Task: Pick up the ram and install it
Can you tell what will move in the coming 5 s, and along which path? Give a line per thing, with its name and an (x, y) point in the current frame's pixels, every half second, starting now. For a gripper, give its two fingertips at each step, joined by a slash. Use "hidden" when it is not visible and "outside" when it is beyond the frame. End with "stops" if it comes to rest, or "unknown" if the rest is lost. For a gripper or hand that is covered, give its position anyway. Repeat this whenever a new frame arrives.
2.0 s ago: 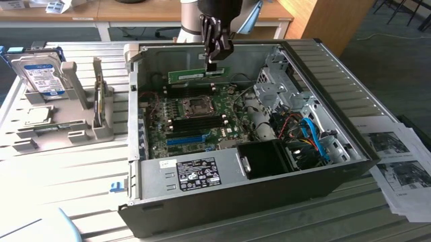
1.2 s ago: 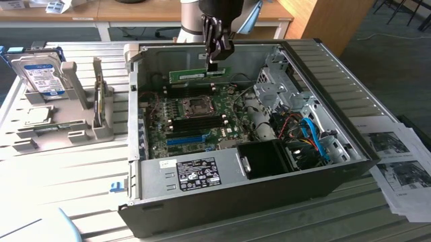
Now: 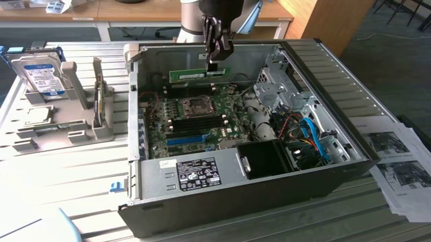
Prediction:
green RAM stick: (199, 75) (199, 75) (199, 76) (199, 77) (199, 78) (199, 79) (199, 80) (199, 80) (199, 82) (199, 85) (199, 87)
black robot gripper: (213, 71)/(212, 69) (212, 72)/(212, 69) (212, 73)/(211, 70) (212, 74)/(211, 71) (212, 75)/(211, 72) (212, 75)/(211, 73) (211, 76)/(211, 73) (211, 77)/(211, 74) (211, 79)/(211, 76) (211, 81)/(210, 79) (211, 83)/(210, 81)

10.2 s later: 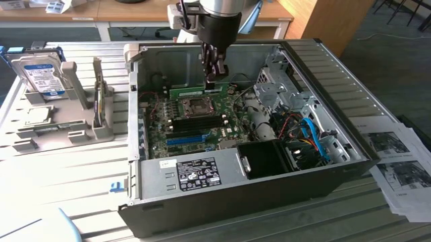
green RAM stick: (199, 92) (199, 94) (198, 95) (198, 97) (198, 98) (198, 100) (198, 101) (198, 103) (198, 104) stops
black robot gripper: (210, 89)/(209, 87) (210, 90)/(209, 88) (210, 92)/(209, 89) (209, 93)/(209, 91) (209, 95)/(209, 93) (209, 97)/(208, 94) (209, 98)/(208, 95) (209, 99)/(208, 97) (209, 101)/(208, 98) stops

